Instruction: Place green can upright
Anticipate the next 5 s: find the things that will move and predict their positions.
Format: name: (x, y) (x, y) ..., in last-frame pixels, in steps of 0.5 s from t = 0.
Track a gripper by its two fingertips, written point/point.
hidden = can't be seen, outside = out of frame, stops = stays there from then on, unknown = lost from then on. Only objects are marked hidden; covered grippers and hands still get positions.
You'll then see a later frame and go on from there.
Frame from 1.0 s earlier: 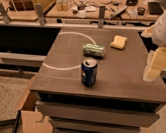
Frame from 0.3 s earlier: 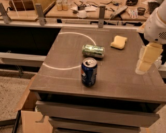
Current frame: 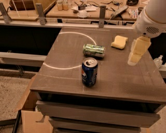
green can: (94, 51) (94, 50) (94, 50) (93, 51) (93, 51) (93, 51) (95, 45) (96, 39) (96, 38) (94, 43) (93, 48)
robot gripper: (132, 64)/(133, 26) (116, 57)/(121, 25) (101, 55)/(106, 27) (89, 58)/(95, 33) (86, 59)/(91, 39) (85, 57)/(89, 44) (85, 49)/(89, 39) (87, 41)/(89, 31) (88, 37)/(90, 29) (86, 41)/(88, 33) (85, 46)/(88, 37)

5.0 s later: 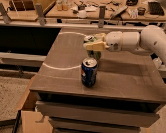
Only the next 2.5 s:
green can: (93, 48) (92, 51) (92, 52) (94, 52) (96, 53) (96, 53)
robot gripper: (85, 46)/(88, 37) (84, 49)/(89, 40) (85, 50)/(89, 42) (88, 52)/(93, 41) (94, 58)/(99, 36) (108, 59)/(115, 34)

